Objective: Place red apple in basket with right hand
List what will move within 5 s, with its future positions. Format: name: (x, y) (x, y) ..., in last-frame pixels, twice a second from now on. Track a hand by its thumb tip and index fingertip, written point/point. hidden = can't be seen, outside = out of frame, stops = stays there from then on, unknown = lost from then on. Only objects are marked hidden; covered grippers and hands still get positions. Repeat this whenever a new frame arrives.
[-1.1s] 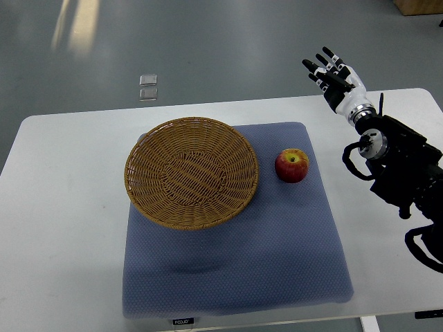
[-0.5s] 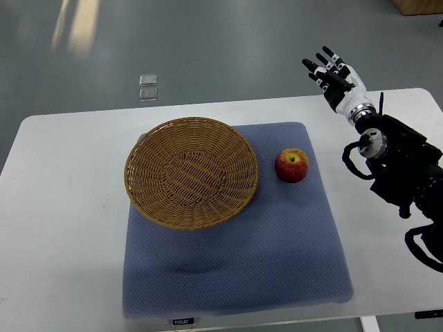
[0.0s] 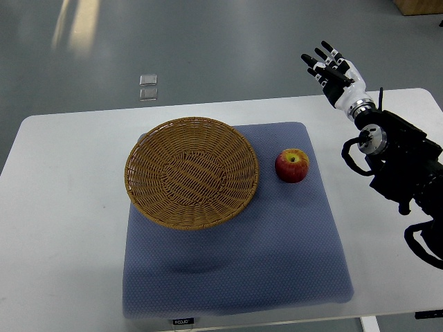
red apple: (291, 166) (291, 166) (291, 166) (291, 166) (291, 166) (291, 166) (291, 166) (276, 164) (236, 159) (197, 154) (197, 168)
white and black robot hand: (302, 56)/(323, 42) (285, 31)/(306, 7) (292, 74)/(273, 29) (305, 119)/(272, 80) (319, 161)/(279, 133) (315, 166)/(278, 142) (311, 172)/(276, 151) (293, 173)/(259, 155) (255, 167)/(218, 151) (217, 161)/(177, 147) (216, 176)/(176, 159)

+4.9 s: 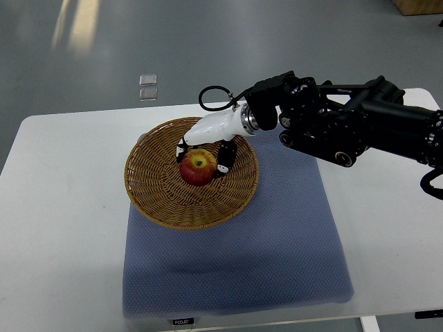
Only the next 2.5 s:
white and black robot hand: (217, 175)/(179, 160) (214, 178)/(167, 154) (234, 146)/(189, 116) (246, 125)/(225, 91) (257, 103)/(262, 65) (286, 79)/(302, 61)

